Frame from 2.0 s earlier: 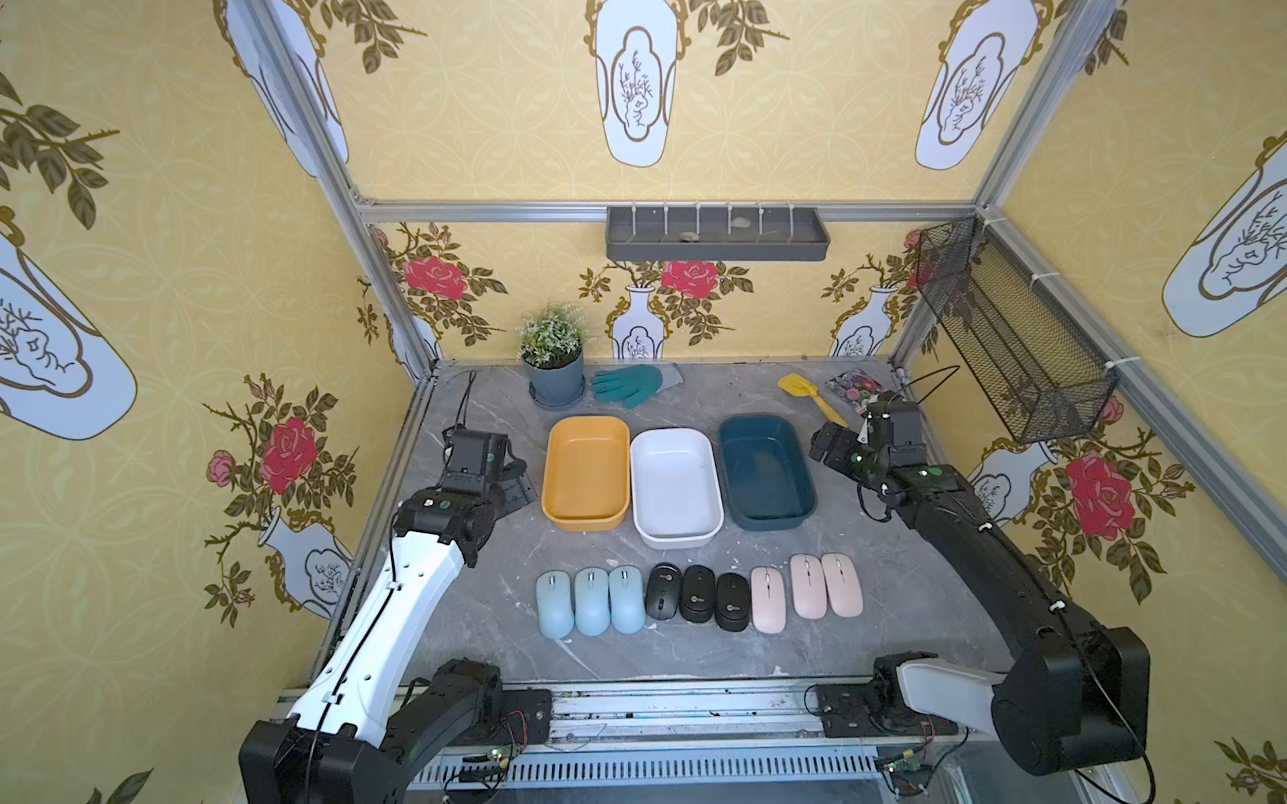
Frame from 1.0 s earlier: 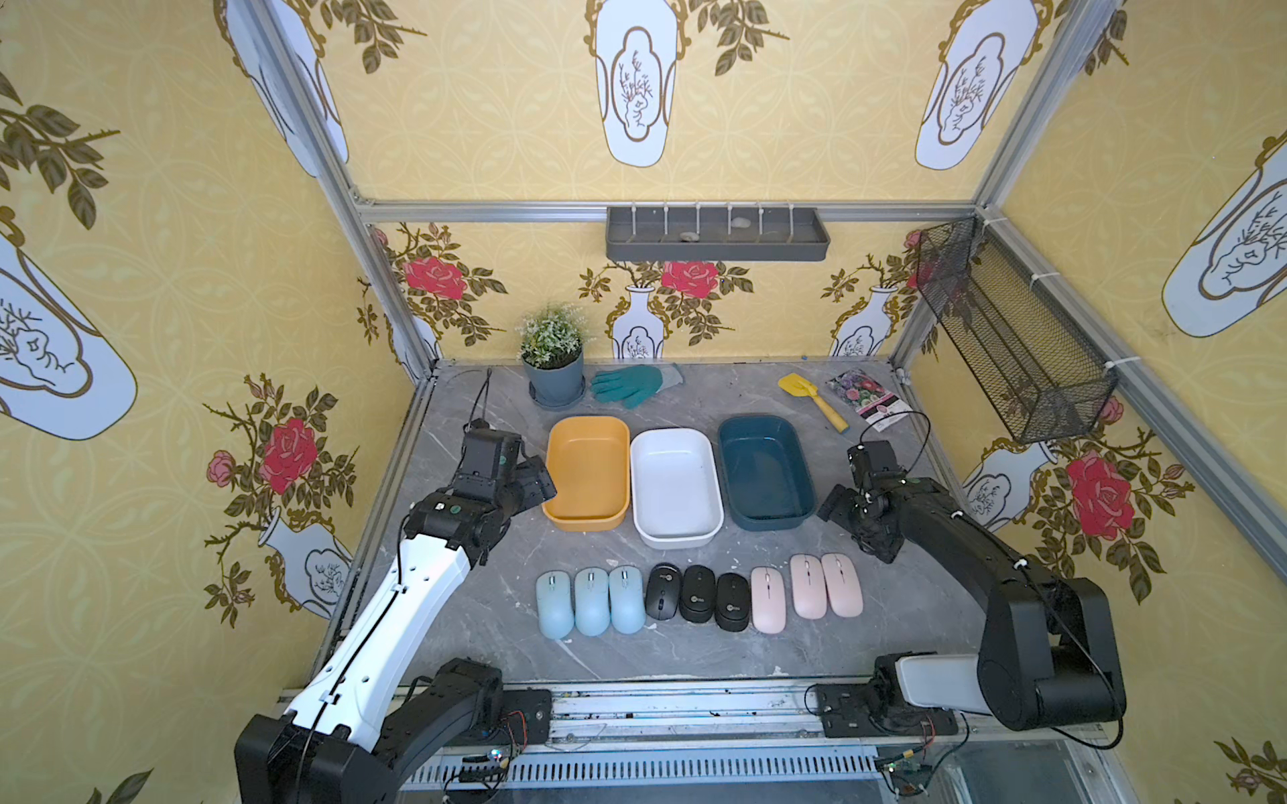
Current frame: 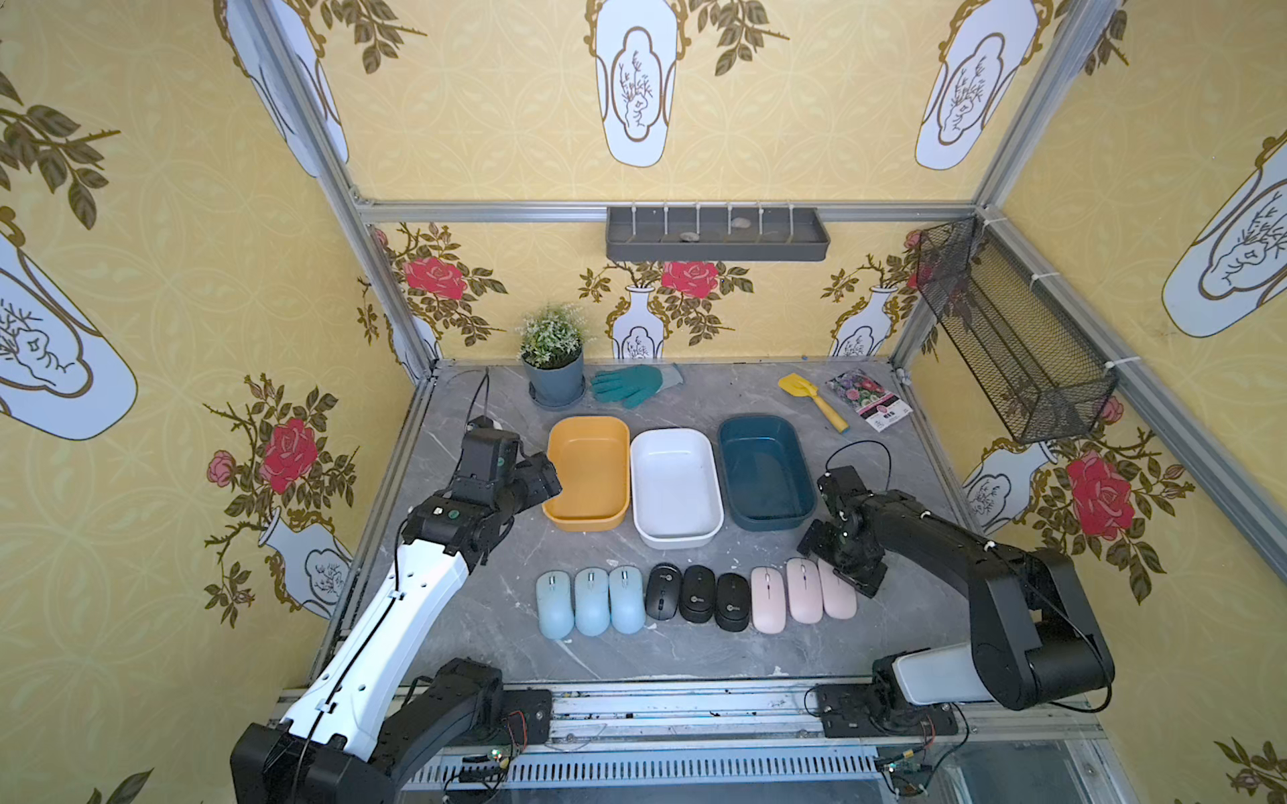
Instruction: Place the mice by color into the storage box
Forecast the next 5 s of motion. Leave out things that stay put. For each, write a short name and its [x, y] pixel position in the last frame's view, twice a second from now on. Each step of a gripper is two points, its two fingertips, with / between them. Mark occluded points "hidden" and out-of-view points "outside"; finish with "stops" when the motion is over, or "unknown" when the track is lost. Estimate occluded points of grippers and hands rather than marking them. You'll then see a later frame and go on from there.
robot's right gripper: [809, 558]/[854, 586] [815, 563]/[853, 589] [819, 560]/[856, 588] [824, 555]/[871, 589] [821, 570]/[868, 603] [821, 570]/[865, 604] [819, 567]/[850, 590] [828, 571]/[859, 594] [817, 577]/[861, 611] [819, 579]/[850, 605] [824, 572]/[856, 599]

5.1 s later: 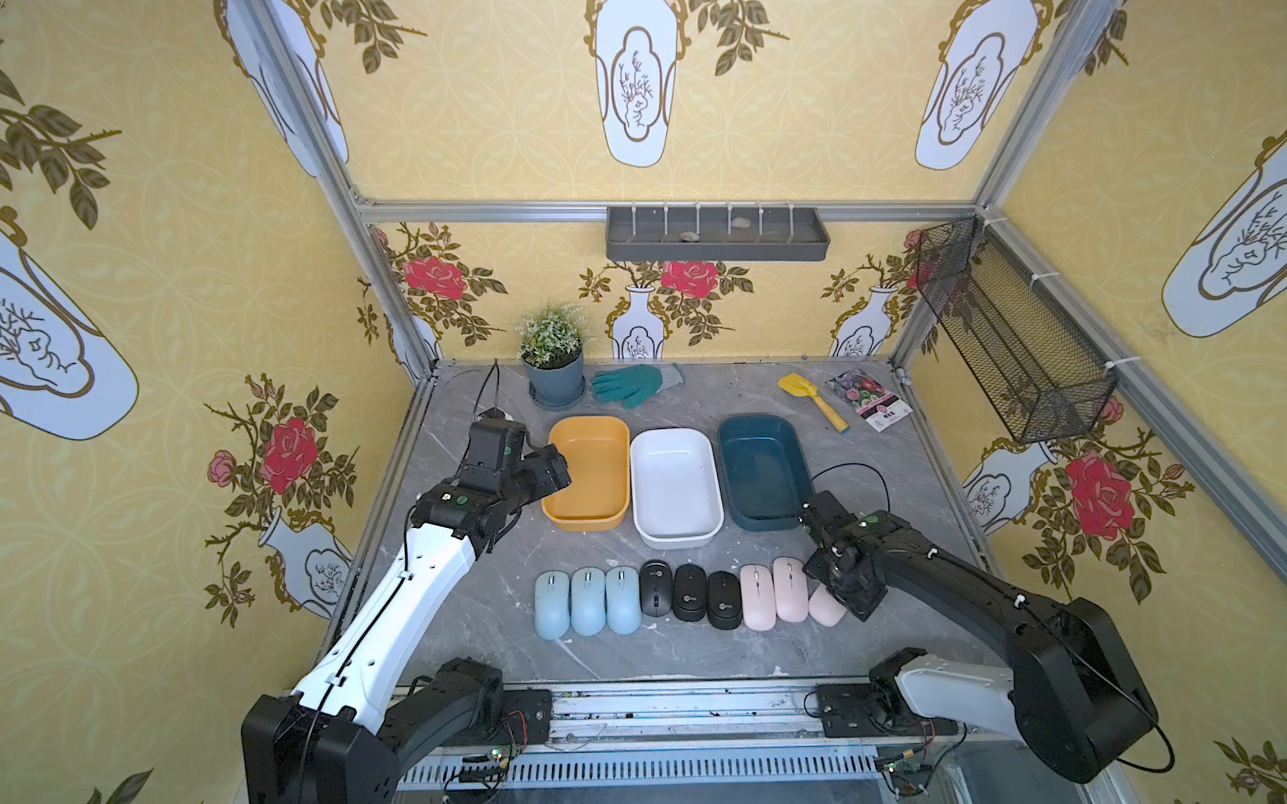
pink mouse: [833, 595] [831, 595] [831, 595] [833, 595] [831, 591] [822, 549] [808, 482] [777, 458] [761, 453] stops
robot's right gripper: [821, 576]/[857, 604] [815, 580]/[858, 618] [822, 582]/[850, 608] [827, 585]/[851, 610] [823, 574]/[847, 600] [814, 545]/[841, 570] [796, 466]/[823, 486] [755, 432]/[779, 446] [746, 439]/[770, 452] [739, 421]/[774, 437] [755, 464]/[796, 477]

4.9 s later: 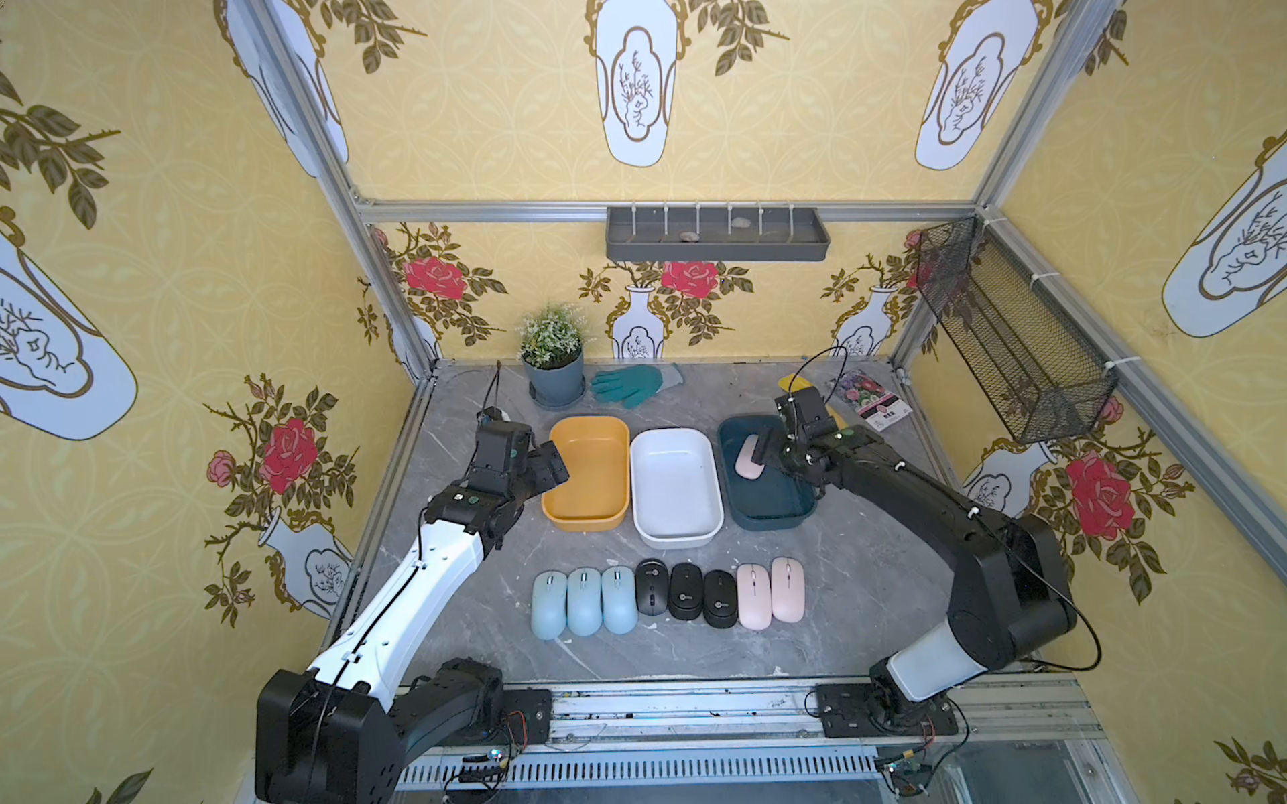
pink mouse: [786, 589] [786, 589] [786, 589] [786, 589] [786, 589] [786, 589] [788, 591] [790, 593] [790, 593] [787, 585] [784, 543]
robot's right gripper: [758, 449]/[797, 464] [767, 493]/[809, 508] [753, 539]/[796, 554] [756, 568]/[800, 586] [776, 575]/[819, 597] [772, 576]/[813, 594] [772, 582]/[814, 599] [776, 586]/[817, 603] [780, 587]/[811, 600] [775, 580]/[805, 593] [767, 531]/[798, 543]

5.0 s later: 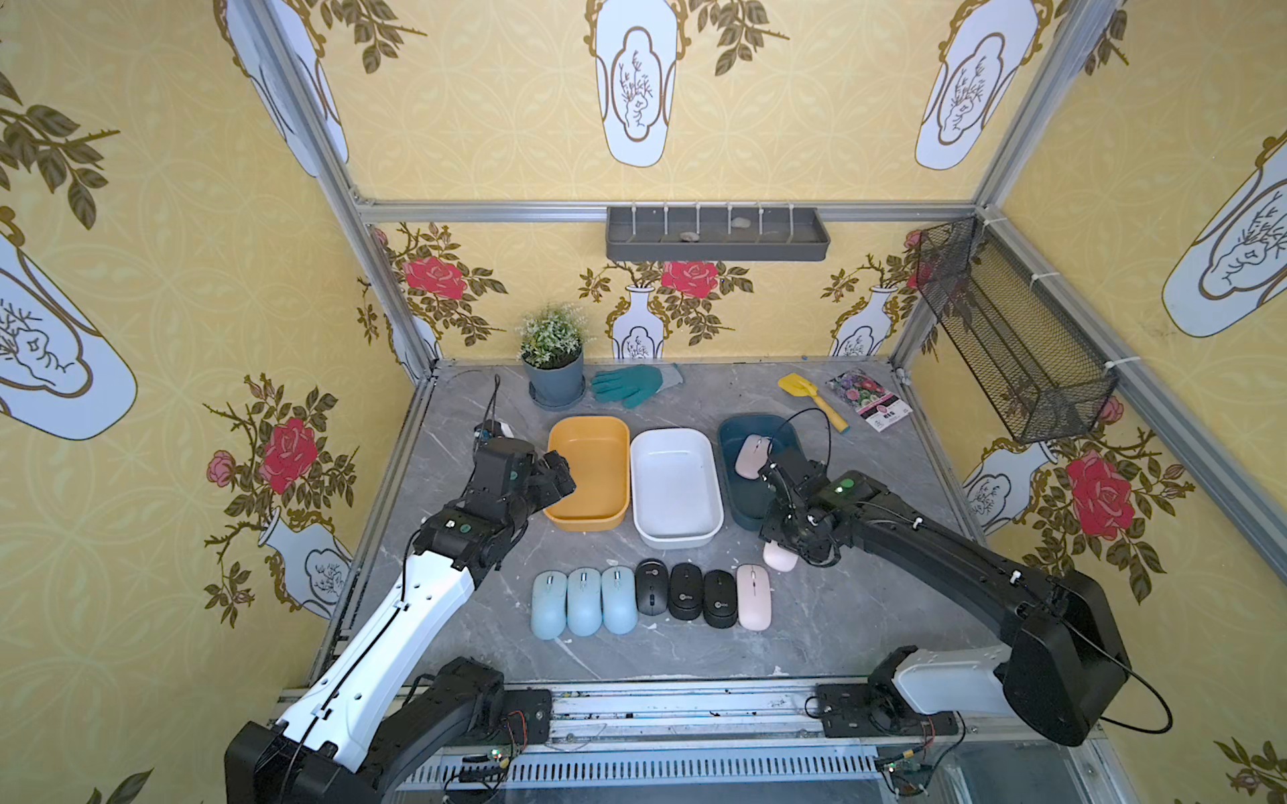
pink mouse: [784, 543] [786, 476] [772, 466] [772, 474] stops
robot's right gripper: [767, 531]/[798, 543] [770, 467]/[798, 478] [756, 461]/[782, 469] [755, 468]/[782, 476] [754, 466]/[788, 475] [753, 416]/[790, 423] [746, 490]/[788, 495] [734, 560]/[775, 564] [734, 585]/[772, 593] [735, 591]/[772, 599] [742, 601]/[780, 609]

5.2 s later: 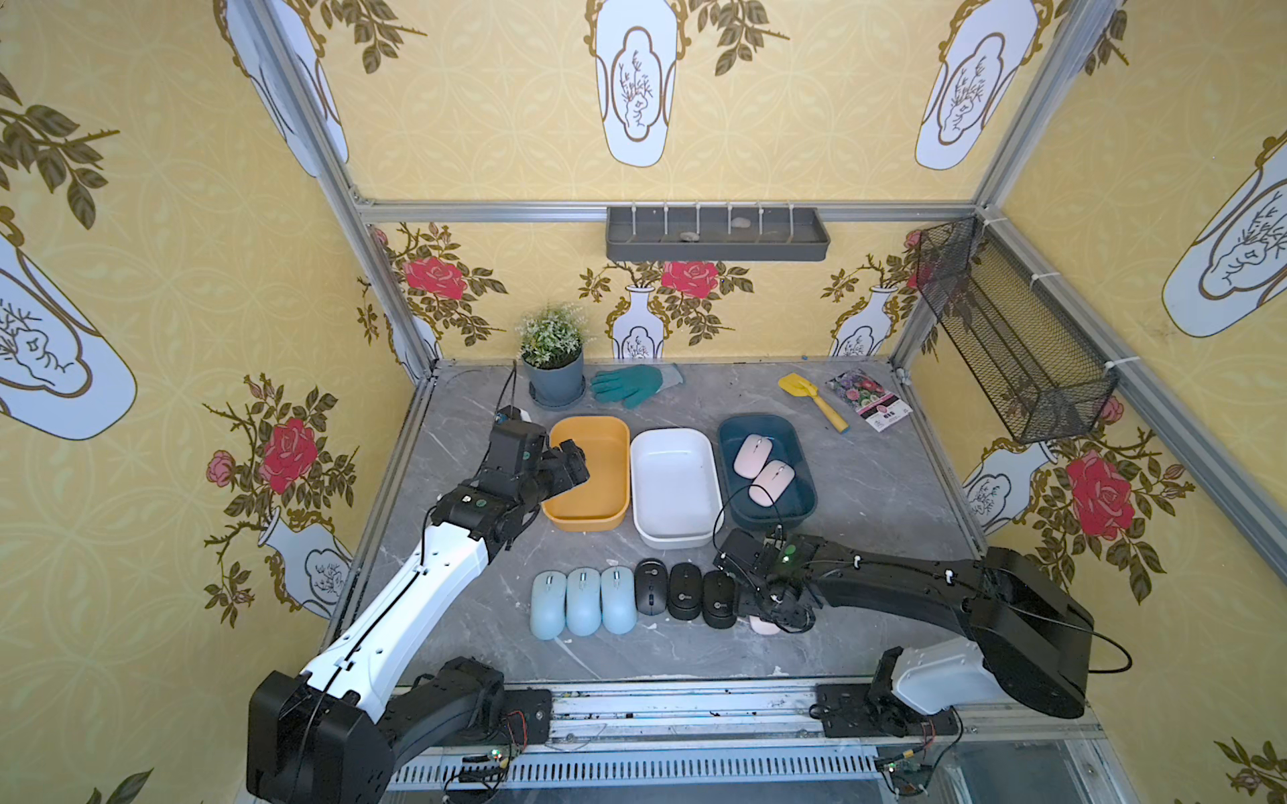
pink mouse: [762, 603] [762, 603] [766, 603] [765, 602] [762, 592] [760, 568] [770, 512] [774, 467] [763, 462] [759, 467] [752, 473]
robot's right gripper: [744, 604]/[782, 612] [749, 604]/[787, 610] [749, 601]/[789, 606] [751, 601]/[783, 605] [745, 595]/[776, 599] [741, 567]/[771, 571] [751, 497]/[781, 502] [755, 458]/[782, 462] [744, 458]/[770, 462] [740, 463]/[766, 467] [734, 455]/[767, 460]

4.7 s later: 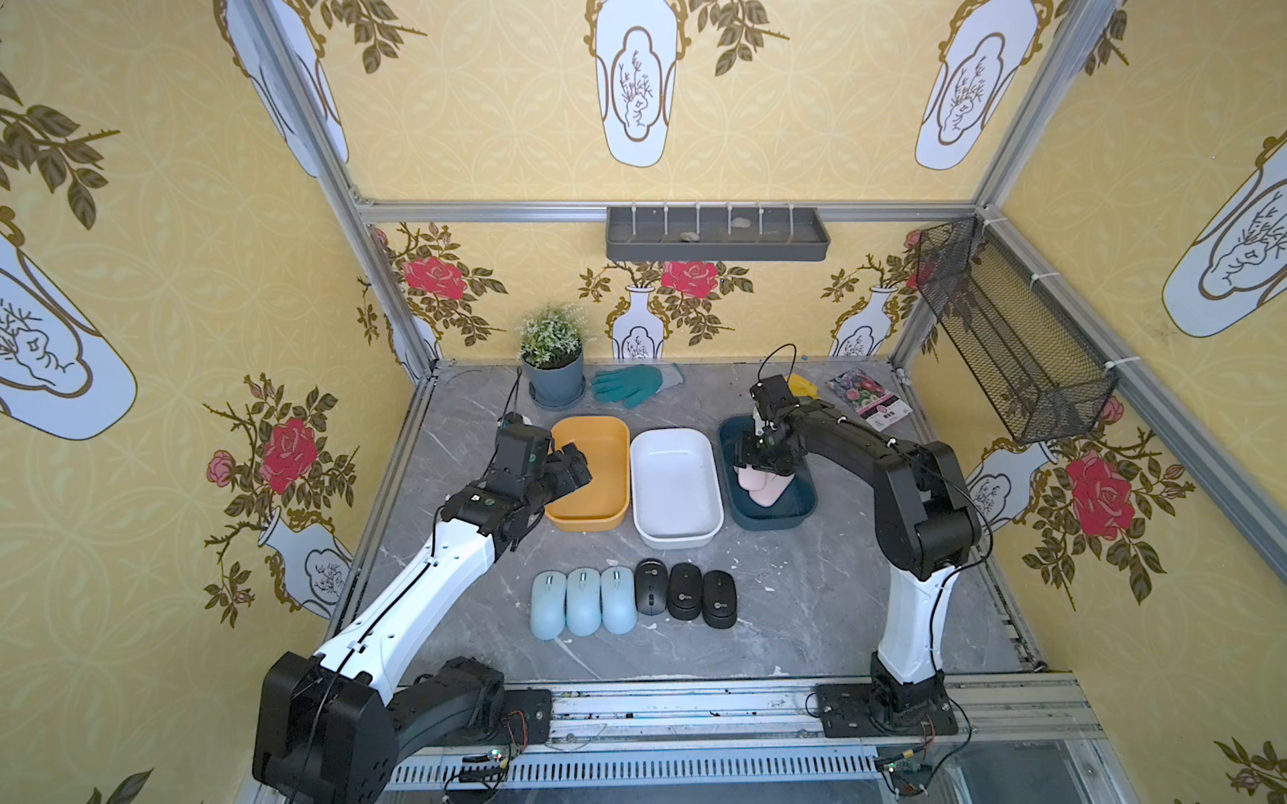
light blue mouse: [549, 605] [549, 605] [549, 605] [550, 606] [551, 607] [550, 610] [549, 611] [549, 613] [549, 607] [555, 562] [573, 486]
robot's left gripper: [541, 479]/[583, 458] [539, 476]/[582, 455] [536, 479]/[581, 460] [532, 554]/[571, 537] [534, 612]/[573, 593] [529, 626]/[569, 606] [523, 623]/[568, 600] [527, 613]/[556, 600] [531, 605]/[560, 591] [534, 552]/[566, 540] [553, 472]/[583, 462]
robot's right gripper: [737, 461]/[763, 466] [732, 446]/[767, 450] [718, 435]/[756, 435] [726, 442]/[767, 445] [721, 453]/[760, 456] [717, 455]/[756, 458] [713, 455]/[752, 458] [709, 454]/[748, 457] [708, 456]/[747, 459] [713, 449]/[752, 453] [742, 437]/[781, 445]

